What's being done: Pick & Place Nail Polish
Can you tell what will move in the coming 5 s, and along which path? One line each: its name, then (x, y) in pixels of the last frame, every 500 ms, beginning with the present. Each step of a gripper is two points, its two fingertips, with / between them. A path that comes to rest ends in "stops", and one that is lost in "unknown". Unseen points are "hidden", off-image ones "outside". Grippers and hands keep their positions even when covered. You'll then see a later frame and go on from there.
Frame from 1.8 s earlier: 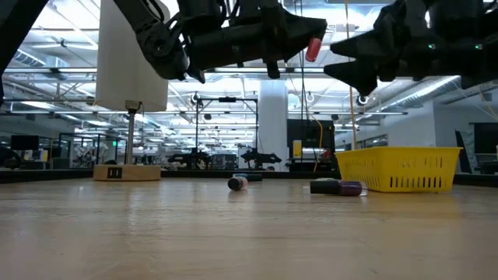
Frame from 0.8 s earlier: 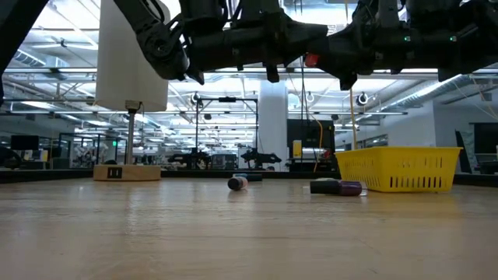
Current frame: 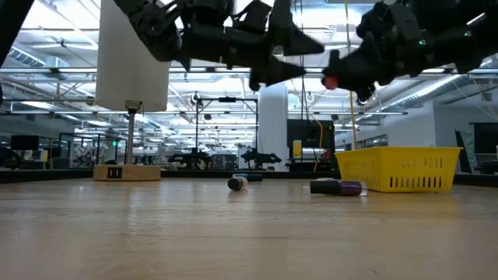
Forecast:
red nail polish bottle: (331, 70) (366, 107) hidden hidden hidden hidden hidden hidden hidden hidden hidden
blue nail polish bottle: (247, 178) (247, 178) (247, 178) (247, 178) (247, 178) (247, 178) (247, 178) (247, 178) hidden (237, 179) (237, 179)
robot's left gripper: (309, 68)/(325, 47) (273, 106)/(293, 100) (272, 110)/(290, 105) (255, 136)/(270, 133) (240, 152)/(251, 153) (251, 173)/(262, 178) (248, 186)/(254, 188) (250, 194)/(249, 195) (253, 177)/(253, 189) (256, 140)/(258, 149) (249, 175)/(247, 180)
robot's right gripper: (330, 69)/(329, 76) (388, 126)/(388, 132) (394, 125)/(392, 138) (379, 106)/(377, 123) (358, 68)/(352, 87) (354, 62)/(349, 80) (355, 63)/(349, 81) (355, 64)/(350, 82) (356, 66)/(351, 84) (359, 72)/(354, 89) (361, 71)/(355, 88)

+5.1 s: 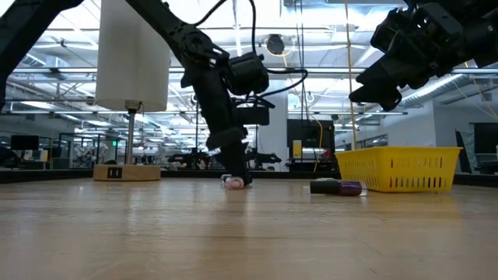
blue nail polish bottle: (237, 179) (235, 179) (229, 179) (258, 142) (307, 54) (313, 41) (316, 34) (315, 36) (314, 39) (335, 60) (379, 105)
robot's left gripper: (247, 181)/(245, 187) (245, 185)/(244, 188) (245, 186)/(245, 187) (276, 140)/(277, 140) (322, 38)/(323, 36) (330, 3)/(331, 0) (329, 11)/(330, 9) (329, 14)/(330, 12) (330, 14)/(330, 12) (315, 51)/(329, 42) (270, 122)/(285, 119)
robot's right gripper: (361, 71)/(355, 89) (361, 72)/(355, 89) (361, 71)/(355, 89) (362, 74)/(357, 92) (361, 86)/(358, 101) (344, 51)/(340, 66) (323, 26)/(318, 48) (312, 25)/(309, 42) (311, 33)/(310, 40) (323, 54)/(322, 61) (384, 113)/(382, 119)

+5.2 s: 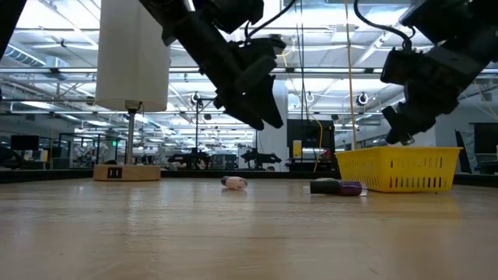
pale pink nail polish bottle: (234, 183) (234, 183) (234, 183) (234, 183) (234, 183) (241, 178) (259, 165) (280, 114) (302, 53) (307, 42) (307, 42)
robot's left gripper: (265, 129)/(281, 127) (268, 128)/(283, 124) (222, 153)/(217, 163) (243, 163)/(220, 175) (237, 186)/(212, 196) (231, 191)/(224, 194) (233, 187)/(231, 187) (321, 92)/(321, 91) (307, 53)/(307, 50) stops
robot's right gripper: (394, 124)/(393, 130) (399, 128)/(396, 137) (392, 121)/(390, 132) (392, 121)/(390, 132) (392, 121)/(390, 132) (392, 121)/(390, 132) (392, 121)/(390, 132) (385, 103)/(382, 115) (351, 49)/(347, 63) (328, 22)/(319, 45) (304, 26)/(301, 45)

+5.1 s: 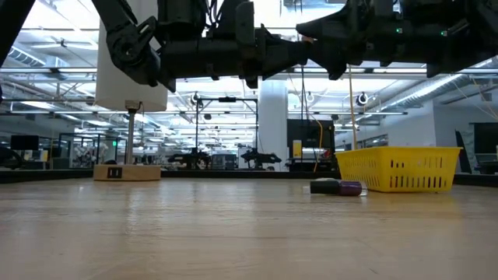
pale pink nail polish bottle: (307, 42) (316, 44) (336, 58) (384, 107) hidden hidden hidden hidden hidden hidden hidden
dark purple nail polish bottle: (338, 187) (338, 187) (338, 187) (338, 187) (338, 187) (338, 187) (338, 187) (338, 187) (338, 187) (337, 187) (338, 138)
robot's left gripper: (308, 50)/(309, 48) (308, 51)/(309, 47) (305, 102)/(318, 92) (302, 113)/(318, 103) (303, 112)/(317, 104) (306, 116)/(317, 106) (296, 143)/(299, 145) (324, 179)/(329, 189) (322, 193)/(327, 199) (312, 205)/(312, 206) (315, 161)/(315, 161)
robot's right gripper: (304, 28)/(301, 44) (303, 32)/(301, 40) (330, 36)/(327, 45) (380, 107)/(378, 113) (391, 140)/(390, 145) (368, 106)/(366, 124) (356, 85)/(354, 105) (350, 67)/(347, 89) stops

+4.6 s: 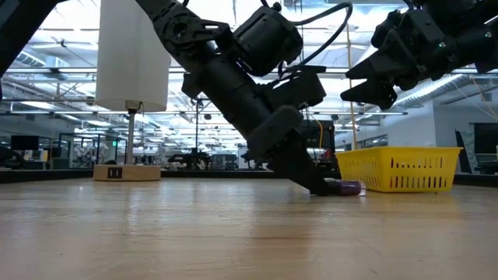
dark purple nail polish bottle: (337, 187) (338, 130) (332, 83) (304, 35) (288, 28) (289, 33) (289, 36) (289, 38) (296, 39) (304, 41) (362, 109)
robot's left gripper: (310, 206)/(311, 207) (321, 141)/(321, 141) (332, 105)/(333, 103) (300, 38)/(300, 35) (282, 41)/(282, 38) (286, 41)/(286, 38) (285, 45)/(286, 43) (286, 44)/(287, 42) (286, 44)/(287, 41) (281, 71)/(287, 59) (278, 84)/(286, 70)
robot's right gripper: (351, 68)/(347, 89) (351, 69)/(347, 89) (355, 78)/(351, 97) (355, 79)/(351, 98) (351, 72)/(347, 92) (324, 48)/(321, 69) (312, 19)/(304, 45) (293, 14)/(286, 36) (291, 23)/(288, 32) (307, 27)/(305, 35) (359, 100)/(359, 105)

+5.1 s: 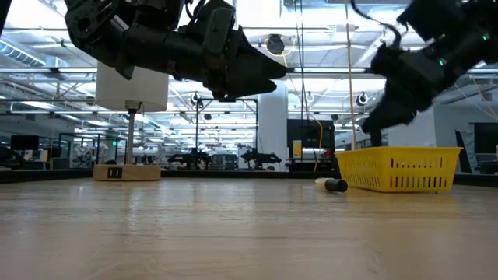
cream nail polish bottle: (331, 185) (331, 185) (331, 185) (331, 185) (321, 185) (298, 185) (279, 184) (279, 184) (278, 184) (275, 184) (326, 110)
robot's left gripper: (278, 85)/(285, 72) (278, 86)/(285, 73) (281, 86)/(290, 71) (349, 166)/(360, 178) (335, 190)/(353, 191) (302, 196)/(311, 194) (255, 151)/(260, 155) (269, 189)/(275, 196) (264, 200)/(266, 202) (263, 193)/(263, 194) (331, 123)/(333, 122)
robot's right gripper: (369, 118)/(369, 123) (377, 134)/(379, 141) (359, 109)/(362, 124) (340, 68)/(341, 87) (342, 65)/(341, 85) (342, 67)/(341, 86) (343, 67)/(341, 86) (343, 66)/(341, 86) (343, 66)/(341, 86) (343, 66)/(341, 86) (350, 61)/(348, 83)

